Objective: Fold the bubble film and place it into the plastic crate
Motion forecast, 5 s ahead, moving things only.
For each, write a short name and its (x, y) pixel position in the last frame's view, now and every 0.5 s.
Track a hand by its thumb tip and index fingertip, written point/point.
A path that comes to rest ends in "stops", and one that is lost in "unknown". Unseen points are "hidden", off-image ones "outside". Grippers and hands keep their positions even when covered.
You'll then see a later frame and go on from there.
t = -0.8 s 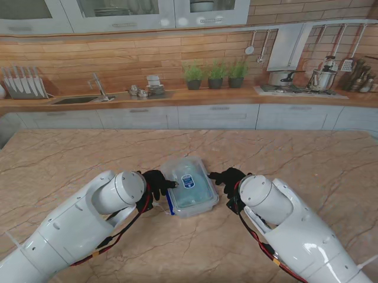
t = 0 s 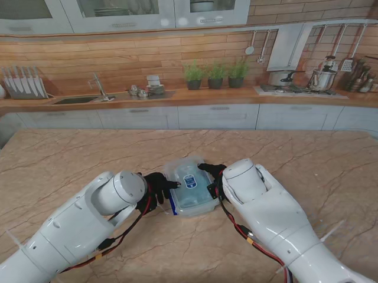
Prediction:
clear plastic box with blue latches: (192, 186) (192, 186) (193, 188) (194, 189) (196, 188) (198, 185) (198, 185) (199, 185) (200, 185) (198, 185) (197, 185)
left robot hand: (180, 185)/(168, 198) (181, 185)/(169, 199) (181, 186)/(170, 200) (183, 186)/(171, 200) (184, 183)/(174, 194) (180, 175)/(171, 188) (177, 171)/(169, 189) (182, 169)/(178, 187) (181, 169)/(179, 187) (178, 170)/(176, 187) (176, 170)/(173, 187)
right robot hand: (198, 166)/(213, 176) (200, 167)/(214, 177) (199, 171)/(215, 178) (199, 172)/(214, 178) (202, 172)/(216, 177) (207, 170)/(221, 177) stops

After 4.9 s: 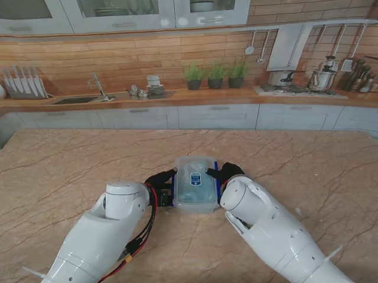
clear plastic box with blue latches: (197, 185) (197, 185) (197, 185) (196, 186) (196, 188) (195, 185) (194, 177) stops
left robot hand: (176, 170)/(174, 186) (174, 171)/(171, 188) (176, 174)/(170, 190) (182, 179)/(171, 193) (186, 181)/(173, 195) (187, 178)/(174, 191) (185, 171)/(174, 186) (183, 170)/(170, 184) (172, 165)/(160, 177) (160, 159)/(152, 163) (162, 168)/(160, 156)
right robot hand: (206, 171)/(221, 179) (206, 171)/(221, 179) (206, 171)/(221, 179) (206, 172)/(220, 180) (205, 174)/(219, 183) (203, 170)/(218, 180) (202, 163)/(217, 175) (204, 164)/(217, 175) (213, 163)/(224, 172) (222, 162)/(230, 167) (218, 174)/(224, 164)

